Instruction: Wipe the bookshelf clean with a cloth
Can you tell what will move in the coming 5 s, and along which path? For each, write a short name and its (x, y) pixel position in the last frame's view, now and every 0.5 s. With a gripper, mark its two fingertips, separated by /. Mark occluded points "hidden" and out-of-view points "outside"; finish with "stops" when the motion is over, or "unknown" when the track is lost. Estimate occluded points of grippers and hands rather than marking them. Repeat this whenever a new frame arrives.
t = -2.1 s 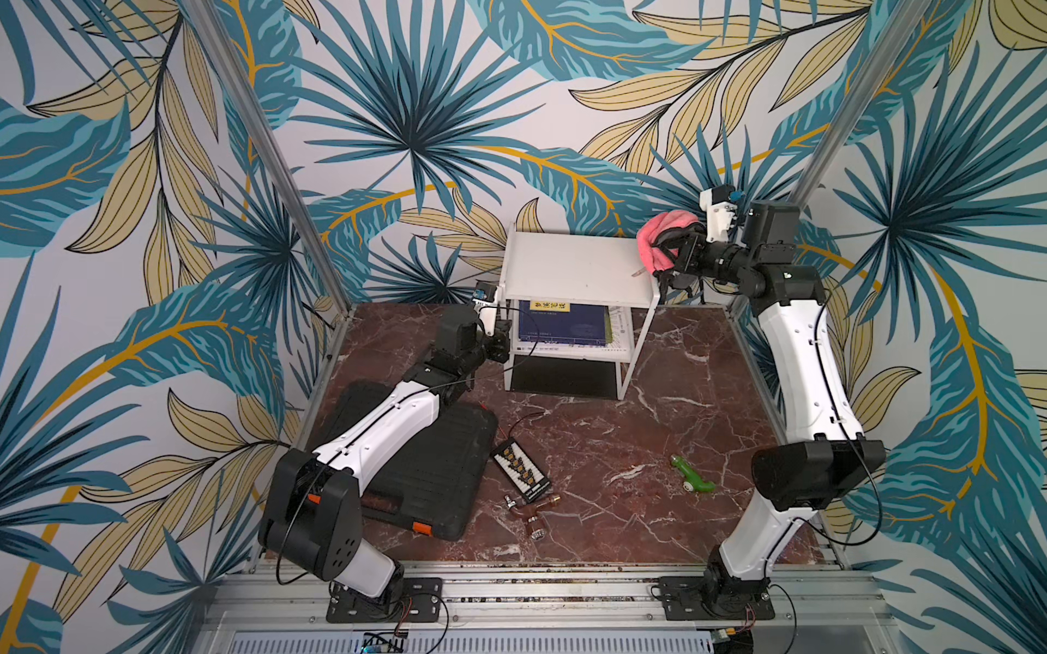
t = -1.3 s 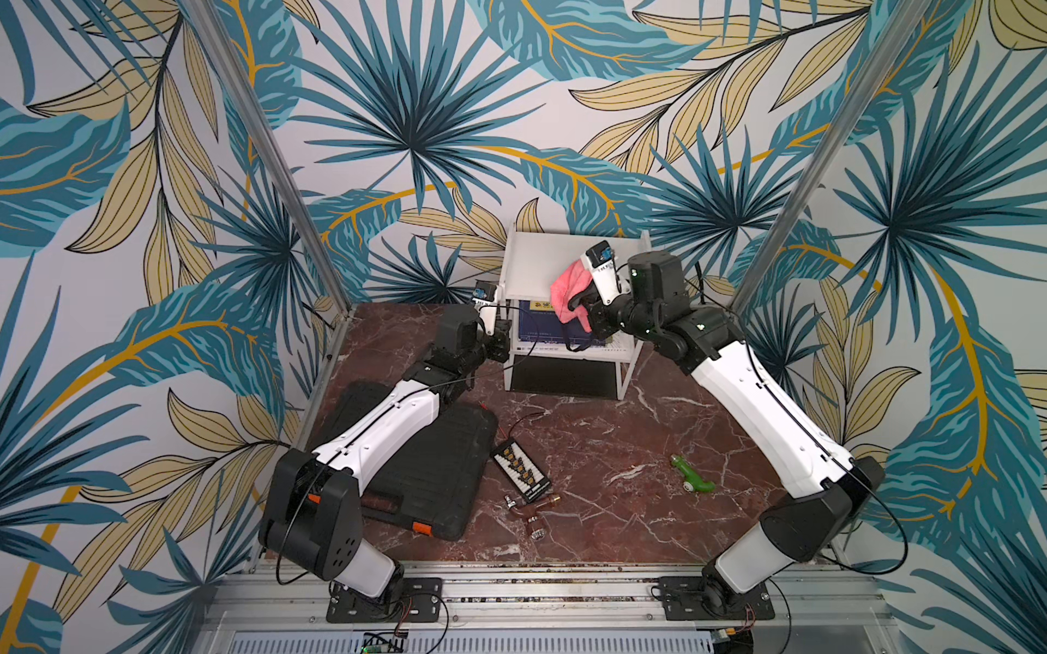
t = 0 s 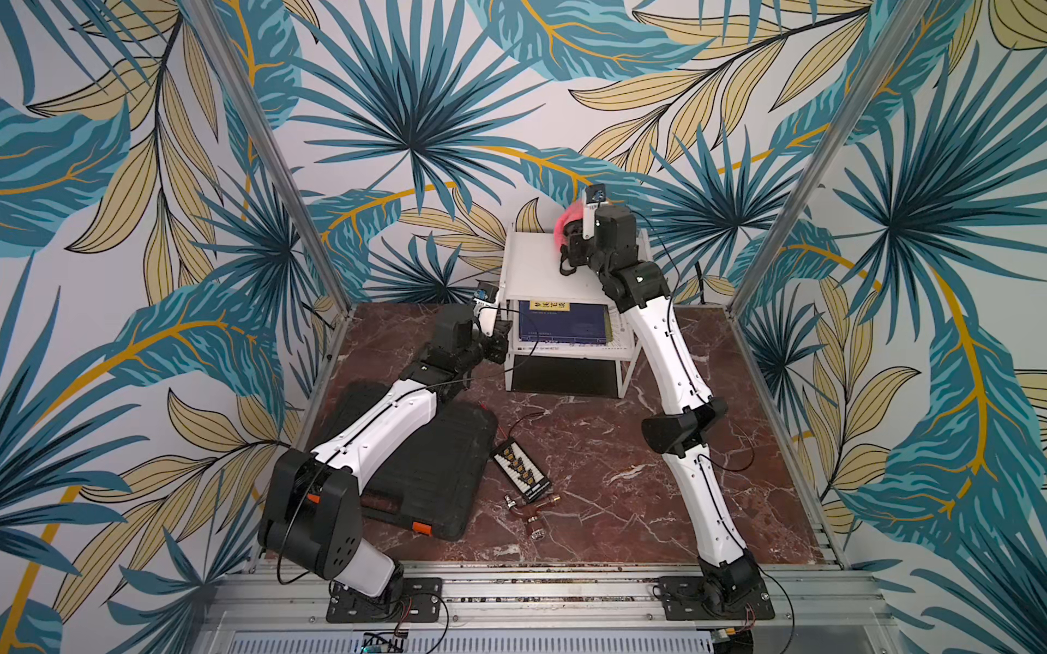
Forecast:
pink cloth: (571, 227) (601, 227) (557, 248) (553, 259) (563, 266) (572, 273) (579, 280) (586, 288) (607, 276) (605, 244) (595, 245)
robot's right gripper: (577, 233)/(580, 232) (616, 232)/(619, 232) (527, 256)/(530, 254) (541, 280)/(543, 278) (592, 279)/(594, 277) (538, 272)/(541, 270) (559, 281)/(561, 279) (603, 298)/(606, 296) (623, 288)/(626, 286) (612, 237)/(616, 237) (611, 254)/(614, 254)

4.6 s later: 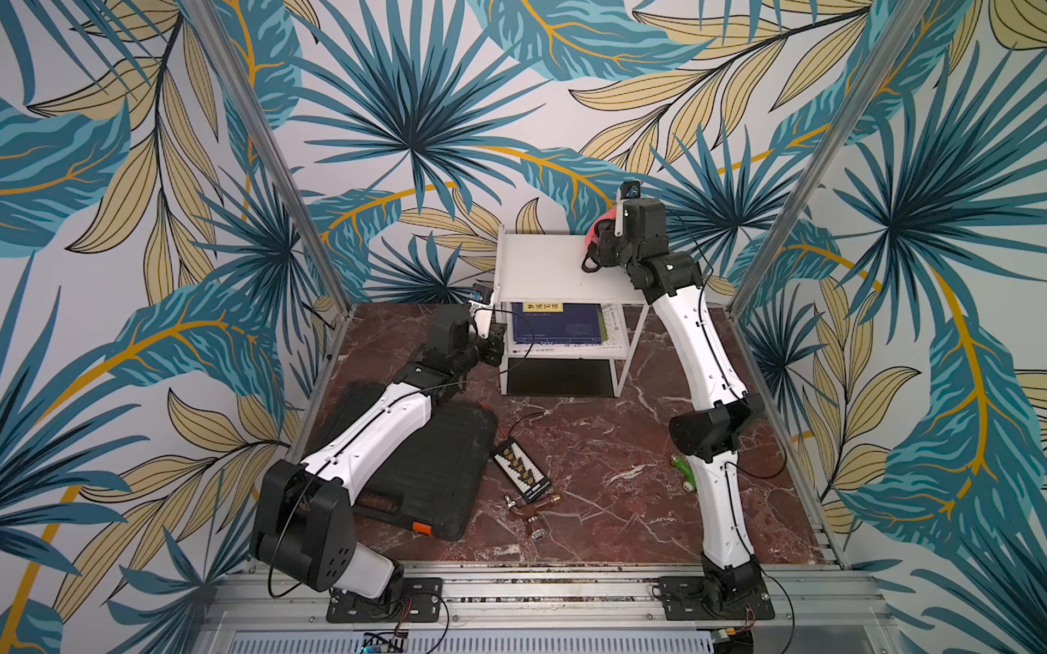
pink cloth: (604, 237) (593, 247) (587, 257) (589, 272) (594, 298) (590, 367) (527, 354) (471, 333) (487, 338) (489, 271) (502, 253)
robot's left gripper: (498, 325)/(503, 326) (494, 330)/(499, 332) (491, 334)/(495, 335) (493, 332)/(497, 334) (453, 323)/(489, 338) (568, 360)/(583, 413) (567, 377)/(568, 380) (484, 322)/(487, 322) (484, 340)/(487, 340) (496, 269)/(498, 269) (509, 243)/(511, 243)
robot's right gripper: (612, 234)/(616, 234) (608, 258)/(611, 258) (594, 250)/(598, 249) (607, 271)/(610, 270) (599, 308)/(601, 305) (587, 382)/(588, 378) (591, 395)/(605, 361) (620, 338)/(656, 333) (619, 320)/(654, 319) (623, 319)/(655, 319) (622, 320)/(633, 320)

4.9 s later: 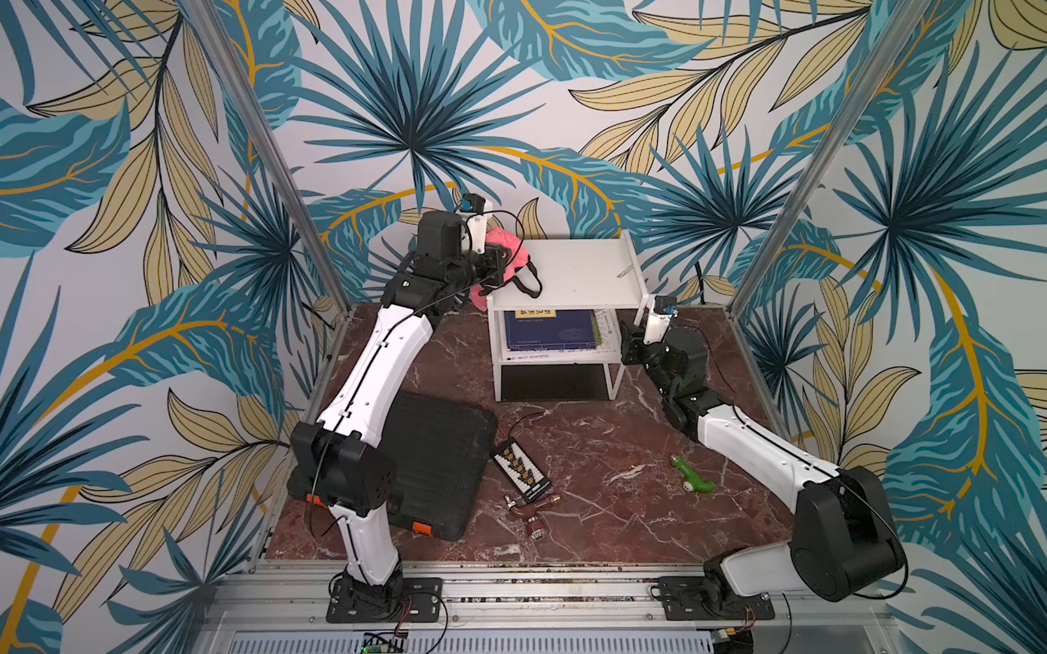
pink cloth: (499, 265) (499, 250) (484, 274) (481, 256) (480, 251) (482, 303) (527, 294) (515, 257) (531, 248) (521, 234) (558, 251)
robot's left gripper: (506, 252)/(509, 253) (505, 241)/(508, 242) (499, 243)/(502, 243) (471, 227)/(473, 227) (493, 249)/(495, 248) (489, 294)/(491, 294) (528, 271)/(531, 273) (531, 252)/(534, 252) (566, 234)/(568, 234) (532, 219)/(535, 218) (616, 248)/(619, 249)

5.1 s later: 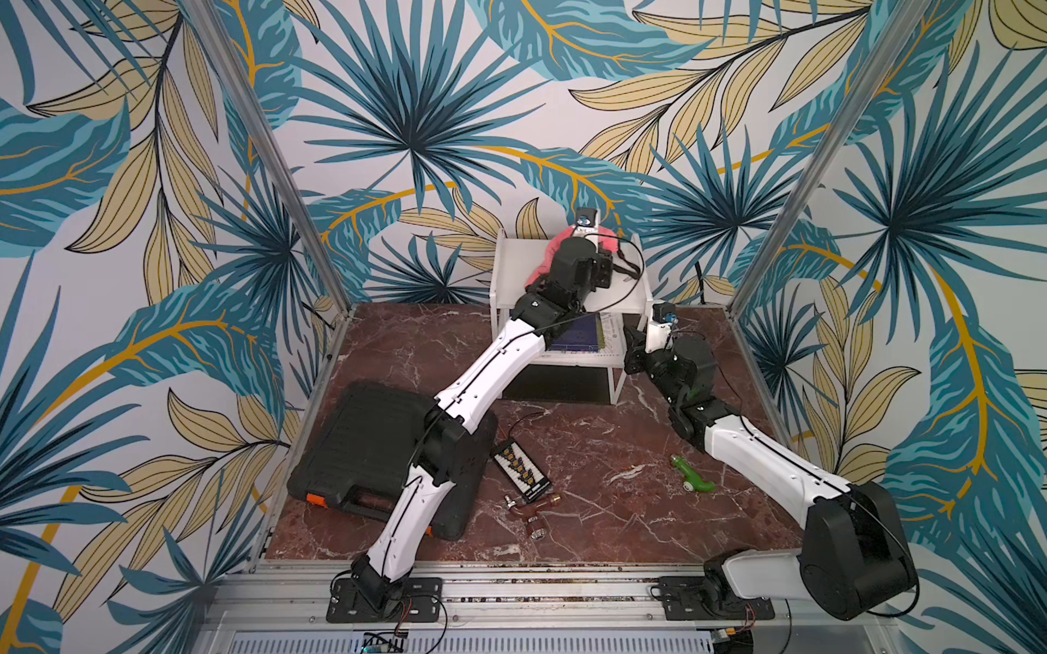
pink cloth: (568, 257) (607, 299) (531, 287) (510, 313) (509, 328) (508, 310) (505, 288) (502, 270) (502, 241) (505, 235) (571, 256)
robot's left gripper: (594, 244)/(597, 244) (615, 296)/(617, 297) (522, 322)/(524, 322) (495, 331)/(498, 330) (489, 312)/(492, 312) (468, 303)/(470, 303) (492, 252)/(494, 252) (488, 271)/(490, 270) (496, 249)/(498, 249) (505, 212)/(507, 212) (536, 207)/(539, 208)

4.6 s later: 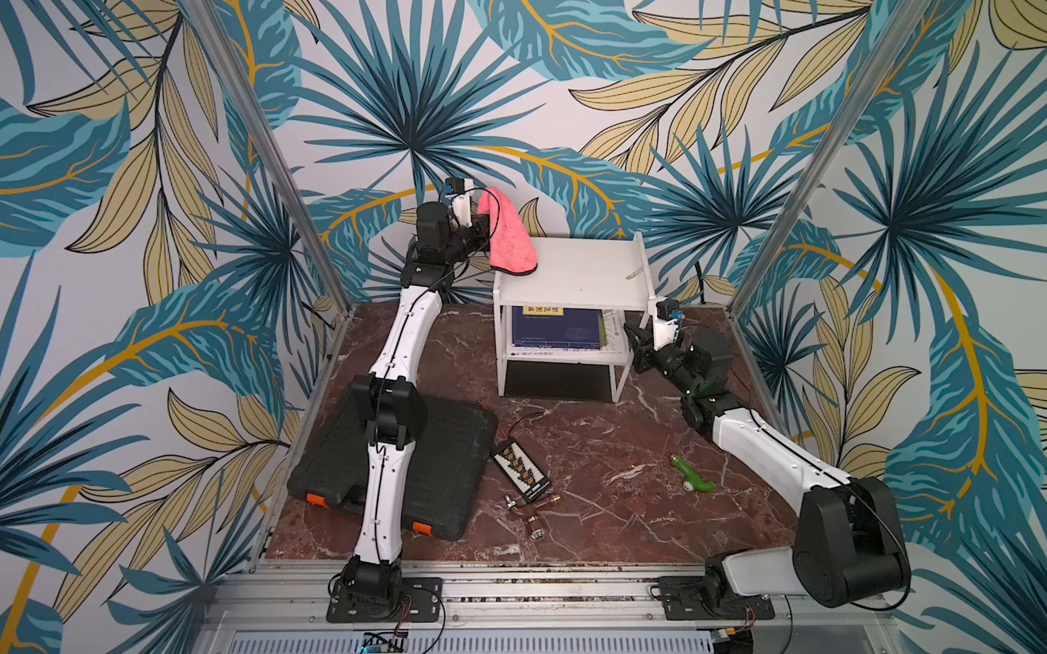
pink cloth: (505, 234) (587, 262) (617, 280) (628, 351) (639, 422) (639, 463) (620, 461) (602, 459) (591, 458) stops
robot's left gripper: (504, 215)/(506, 215) (561, 211)/(564, 212) (596, 258)/(599, 259) (585, 311)/(587, 313) (620, 420)/(621, 422) (602, 435)/(607, 439) (568, 437)/(598, 470) (475, 389)/(518, 413) (353, 410)/(399, 398) (384, 395)/(427, 393) (390, 390)/(432, 388)
robot's right gripper: (625, 326)/(630, 324) (627, 326)/(631, 325) (629, 327)/(633, 326) (632, 325)/(647, 322) (664, 332)/(703, 335) (675, 346)/(717, 356) (673, 348)/(715, 358) (681, 357)/(723, 371) (703, 392)/(746, 414) (705, 408)/(748, 431) (681, 400)/(724, 412)

